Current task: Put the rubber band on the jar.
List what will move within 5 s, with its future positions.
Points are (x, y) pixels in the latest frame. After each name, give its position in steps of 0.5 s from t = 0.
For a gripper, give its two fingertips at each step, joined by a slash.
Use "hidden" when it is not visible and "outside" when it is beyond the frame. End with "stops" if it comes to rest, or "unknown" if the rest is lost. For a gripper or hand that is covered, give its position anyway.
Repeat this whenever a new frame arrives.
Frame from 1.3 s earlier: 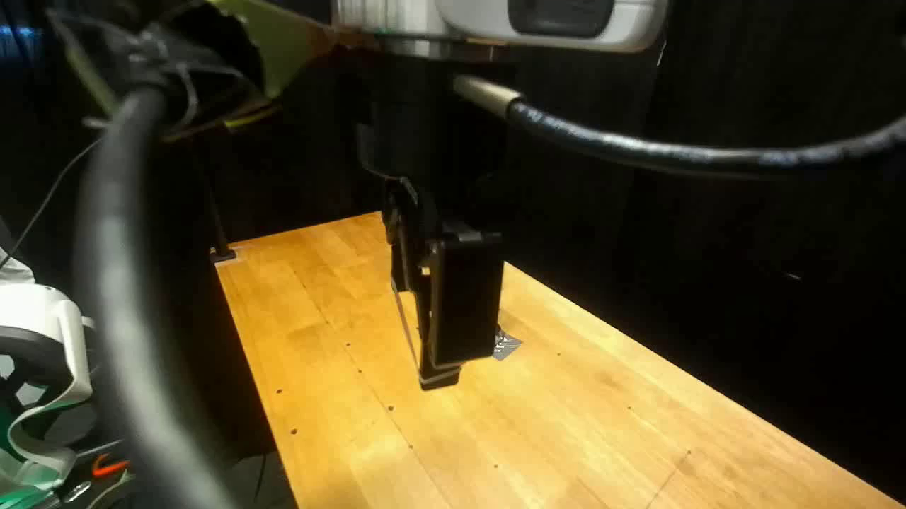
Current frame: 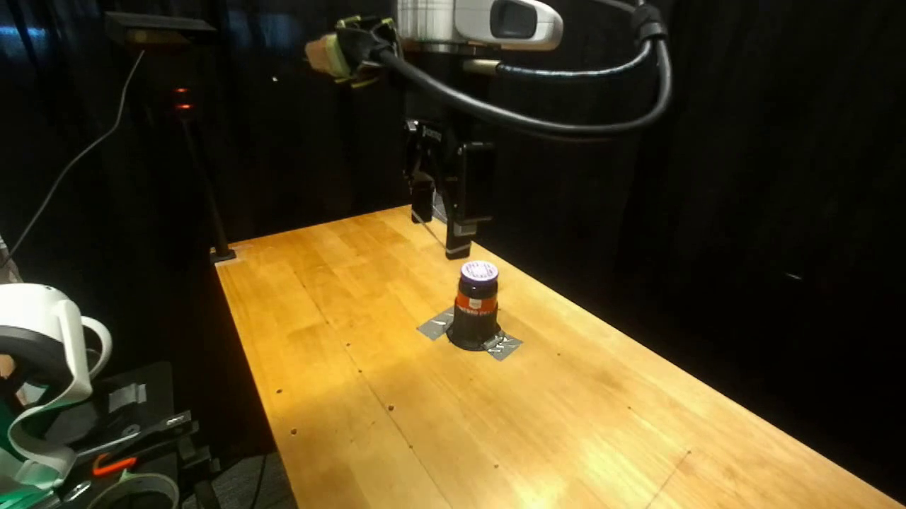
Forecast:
thin rubber band: (439, 232) (455, 229) (469, 249) (474, 253) (485, 264) (490, 274) (482, 277) (470, 287) (464, 304) (466, 317) (473, 297)
gripper: (459, 262)/(424, 227) (477, 247)/(445, 225) (488, 268)/(459, 246) (487, 267)/(460, 245) (499, 282)/(472, 260) (507, 290)/(480, 268) (495, 296)/(468, 274) (485, 302)/(457, 278) (478, 327)/(449, 298) (473, 332)/(456, 313) (471, 312)/(469, 310)

